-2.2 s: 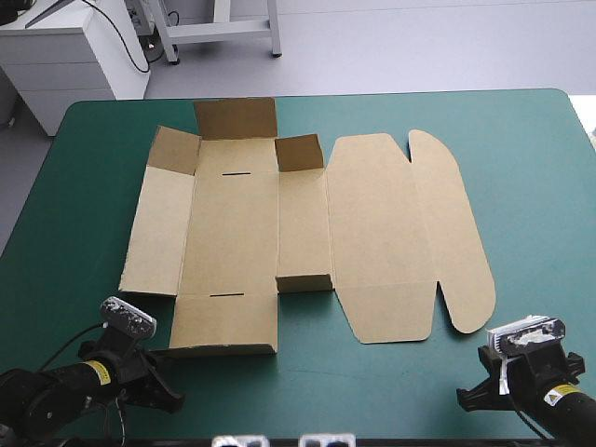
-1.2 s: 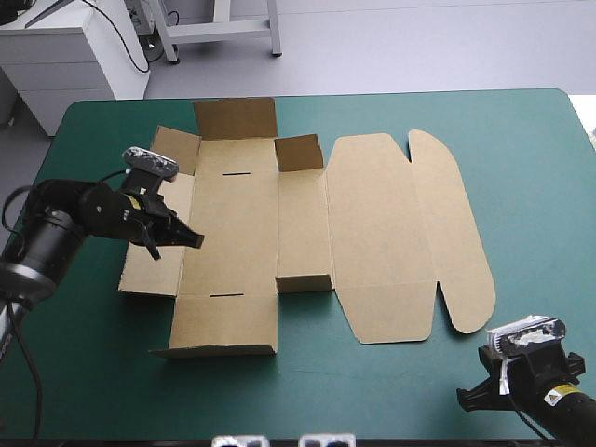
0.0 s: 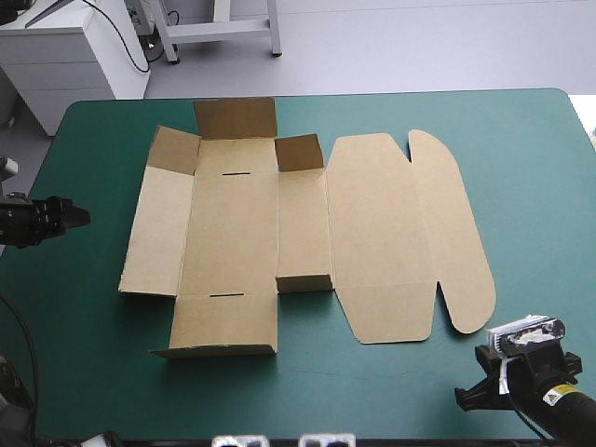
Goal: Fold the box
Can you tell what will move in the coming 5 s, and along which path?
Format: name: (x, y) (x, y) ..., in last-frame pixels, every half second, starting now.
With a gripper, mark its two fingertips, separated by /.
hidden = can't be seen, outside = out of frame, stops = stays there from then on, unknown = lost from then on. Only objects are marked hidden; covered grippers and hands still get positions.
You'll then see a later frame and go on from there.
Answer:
brown cardboard box: (307, 230) (307, 230) (307, 230) (309, 230) (321, 225) (353, 201) (344, 238) (327, 286) (321, 292) stops
left gripper: (89, 215)/(88, 222) (126, 226)/(118, 236) (162, 236)/(149, 250) (170, 238)/(166, 243) (183, 223)/(179, 228) (227, 135)/(222, 132) (256, 142)/(254, 142) (283, 166)/(283, 171) (285, 172)/(285, 178) stops
right gripper: (476, 349)/(481, 345) (476, 349)/(481, 345) (476, 349)/(481, 345) (476, 349)/(481, 345) (476, 349)/(481, 345) (476, 349)/(481, 345) (476, 349)/(481, 345) (476, 349)/(481, 345) (480, 320)/(486, 315) (484, 282)/(492, 276) (486, 187)/(493, 181)

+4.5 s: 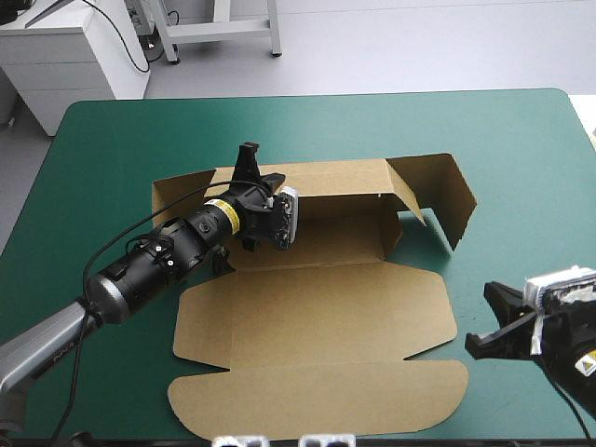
brown cardboard box: (318, 293) (317, 293) (317, 294) (317, 294) (315, 295) (308, 296) (304, 297) (304, 297) (304, 298) (306, 297) (331, 299)
left gripper: (284, 176)/(284, 182) (284, 175)/(284, 181) (284, 174)/(284, 179) (287, 172)/(287, 177) (285, 173)/(285, 179) (281, 173)/(281, 178) (279, 172)/(279, 177) (279, 171)/(279, 177) (282, 179)/(282, 185) (285, 182)/(285, 188) (306, 170)/(311, 208)
right gripper: (484, 289)/(492, 282) (486, 193)/(493, 188) (475, 120)/(481, 115) (420, 142)/(427, 139) (406, 163)/(413, 161) (397, 186)/(404, 183) (389, 216)/(395, 210) (368, 237)/(392, 227) (353, 225)/(391, 208) (370, 207)/(386, 200) (388, 193)/(395, 189)

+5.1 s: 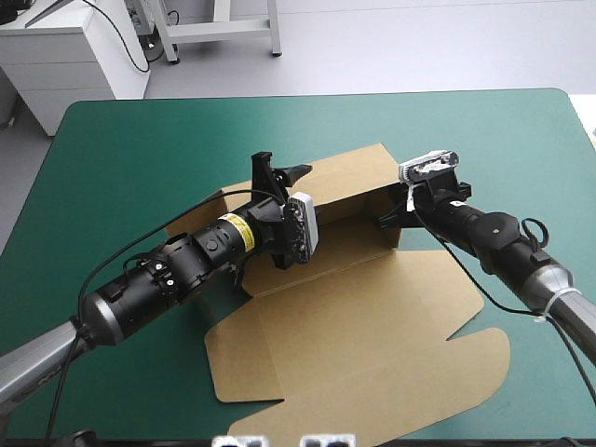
brown cardboard box: (337, 300) (341, 287) (344, 284) (341, 287) (339, 300) (362, 311) (367, 306) (354, 302) (350, 308) (351, 308) (359, 301)
left gripper: (311, 168)/(317, 213) (304, 176)/(309, 189) (208, 155)/(224, 175) (149, 165)/(152, 175) (101, 193)/(102, 200) (93, 195)/(94, 202) stops
right gripper: (390, 191)/(398, 187) (402, 183)/(409, 181) (407, 182)/(414, 179) (404, 182)/(411, 179) (396, 191)/(403, 188) (414, 200)/(422, 197) (413, 186)/(421, 184) (396, 180)/(418, 176) (389, 198)/(425, 192) (400, 223)/(423, 219) (413, 218)/(421, 215)

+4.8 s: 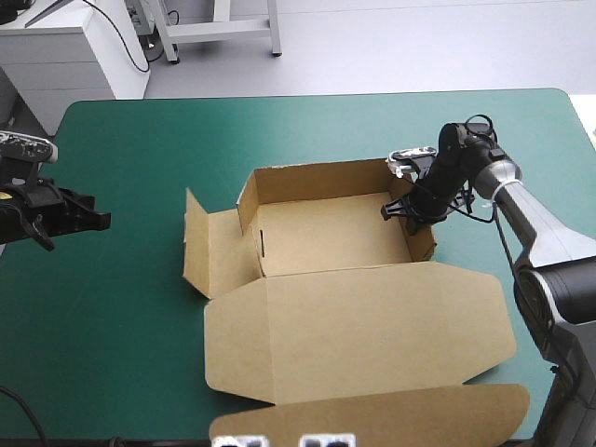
brown cardboard box: (351, 307) (367, 293) (392, 260) (391, 254) (390, 249) (382, 245) (376, 233) (370, 221) (361, 208) (349, 202) (347, 245)
left gripper: (94, 197)/(95, 203) (94, 197)/(95, 203) (100, 198)/(100, 205) (155, 202)/(155, 209) (210, 206)/(210, 214) (231, 187)/(230, 192) (252, 172)/(246, 171) (272, 157)/(262, 150) (292, 136)/(268, 137) (267, 119)/(255, 120) (263, 150)/(255, 151)
right gripper: (411, 233)/(419, 230) (416, 202)/(425, 199) (447, 162)/(455, 159) (448, 155)/(457, 152) (449, 148)/(458, 145) (443, 146)/(451, 144) (439, 140)/(447, 138) (435, 133)/(443, 132) (432, 126)/(441, 125) (427, 127)/(435, 126) (420, 165)/(429, 164)

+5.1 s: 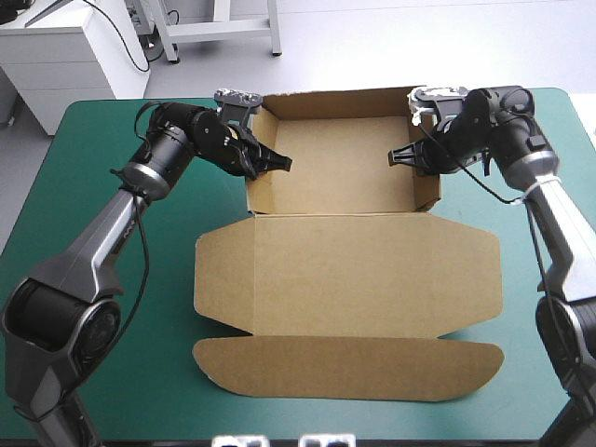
brown cardboard box: (347, 253) (343, 290) (341, 295) (339, 295) (339, 296) (339, 296) (339, 296) (340, 295) (372, 289) (471, 262) (535, 258)
left gripper: (264, 156)/(255, 157) (268, 205)/(260, 204) (272, 208)/(263, 208) (285, 187)/(249, 177) (250, 125)/(228, 123) (203, 196)/(186, 190) (157, 267)/(145, 259) (148, 312)/(137, 305) (145, 316)/(134, 309) stops
right gripper: (419, 172)/(427, 171) (408, 211)/(417, 209) (407, 214)/(415, 212) (391, 210)/(435, 204) (401, 183)/(439, 175) (400, 188)/(441, 180) (398, 194)/(442, 186) (404, 207)/(424, 203) (425, 195)/(432, 192) (534, 173)/(542, 171) outside

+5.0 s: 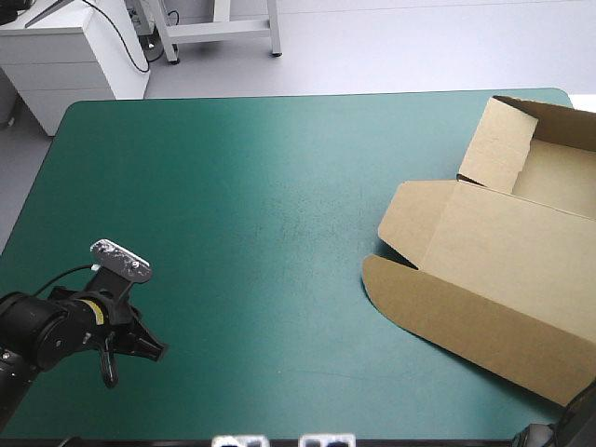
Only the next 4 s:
left gripper: (142, 315)/(131, 308) (141, 314)/(130, 307) (142, 312)/(132, 305) (143, 310)/(133, 304) (148, 310)/(138, 304) (152, 309)/(143, 303) (160, 318)/(152, 312) (170, 335)/(162, 329) (170, 335)/(163, 329)
right gripper: outside outside outside outside outside (446, 178)/(457, 172) (460, 281)/(469, 276) (469, 331)/(477, 327) (468, 347)/(476, 343)

